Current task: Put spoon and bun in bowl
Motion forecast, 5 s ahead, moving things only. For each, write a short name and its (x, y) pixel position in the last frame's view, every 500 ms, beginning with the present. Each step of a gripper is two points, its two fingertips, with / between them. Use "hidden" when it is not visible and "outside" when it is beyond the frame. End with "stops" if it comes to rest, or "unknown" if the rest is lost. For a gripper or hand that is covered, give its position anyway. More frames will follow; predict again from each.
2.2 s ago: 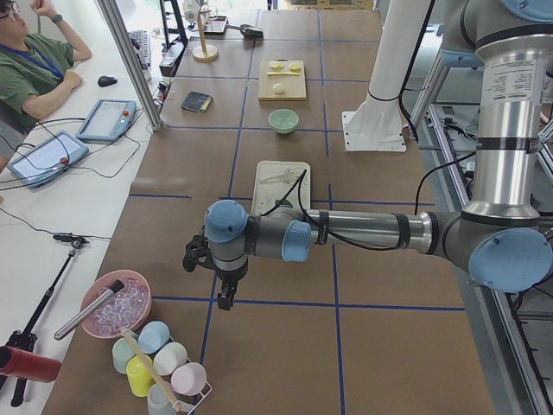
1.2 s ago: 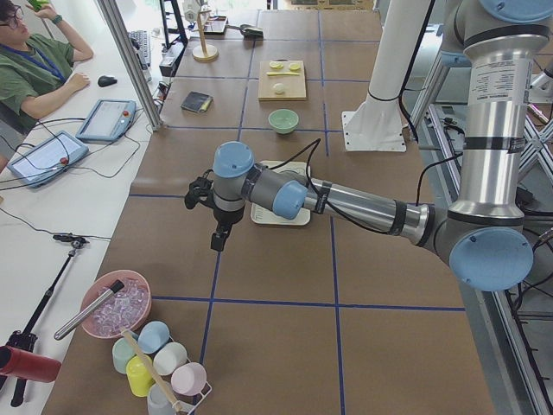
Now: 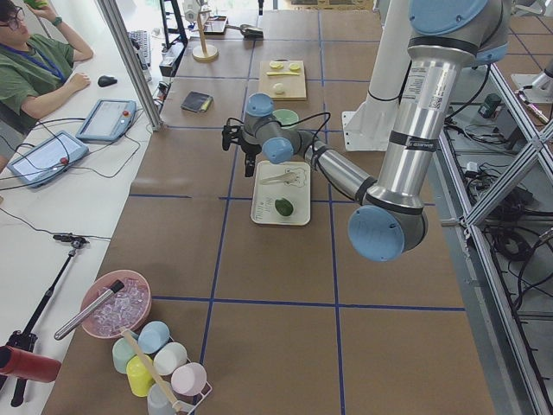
white spoon: (279, 177) (279, 177) (279, 177) (279, 177) (279, 177) (279, 176) (276, 165) (272, 147) (269, 124) (272, 118) (273, 119)
robot's left gripper: (248, 176)/(249, 156) (264, 178)/(263, 160) (271, 183)/(270, 167) (275, 185)/(274, 172) (275, 184)/(274, 175) (275, 181)/(275, 178) (273, 174)/(273, 171) (269, 152)/(268, 148) (266, 127)/(265, 124) (268, 119)/(266, 116) (266, 118)/(265, 115)
robot's right gripper: (261, 14)/(262, 9) (257, 20)/(258, 15) (257, 25)/(259, 20) (259, 32)/(261, 26) (260, 35)/(262, 29) (260, 36)/(262, 30) (262, 41)/(264, 35) (263, 55)/(266, 48) (270, 75)/(273, 67) (280, 88)/(281, 79) (283, 92)/(284, 83)

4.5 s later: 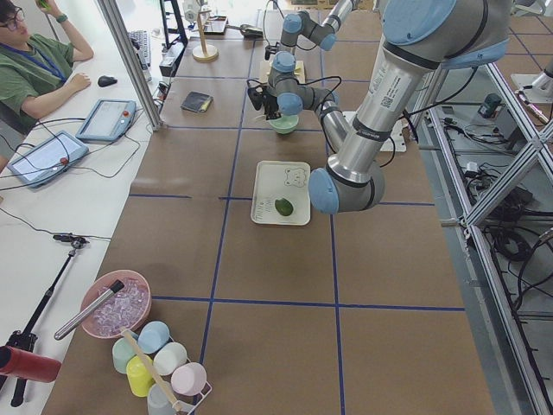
robot's left gripper: (268, 119)/(266, 116) (266, 118)/(265, 115) (270, 121)/(268, 118) (272, 118)/(271, 115) (276, 116)/(274, 113) (275, 118)/(269, 105) (267, 121)/(261, 104) (247, 135)/(244, 117) (222, 157)/(224, 138) (212, 171)/(218, 153) (202, 189)/(210, 170)
robot's right gripper: (280, 88)/(281, 78) (283, 92)/(284, 83) (282, 90)/(283, 86) (279, 87)/(280, 85) (275, 85)/(275, 83) (273, 85)/(274, 83) (273, 89)/(274, 87) (280, 99)/(280, 97) (286, 105)/(287, 103) (288, 108)/(289, 101) (287, 99)/(289, 90)

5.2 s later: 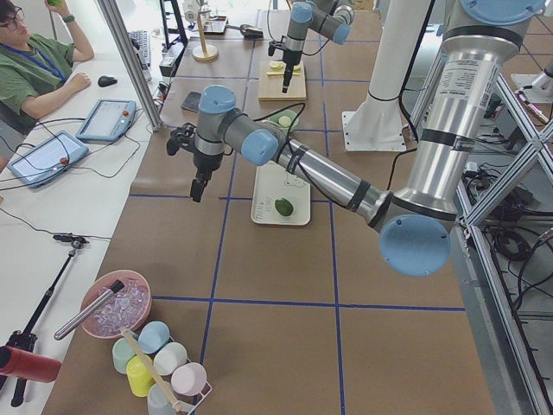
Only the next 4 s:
robot's left gripper: (196, 202)/(207, 182) (200, 255)/(214, 231) (227, 296)/(238, 266) (235, 300)/(244, 269) stops
robot's right gripper: (284, 91)/(286, 82) (268, 60)/(268, 50) (261, 28)/(259, 20) (261, 11)/(260, 4) (268, 2)/outside stops

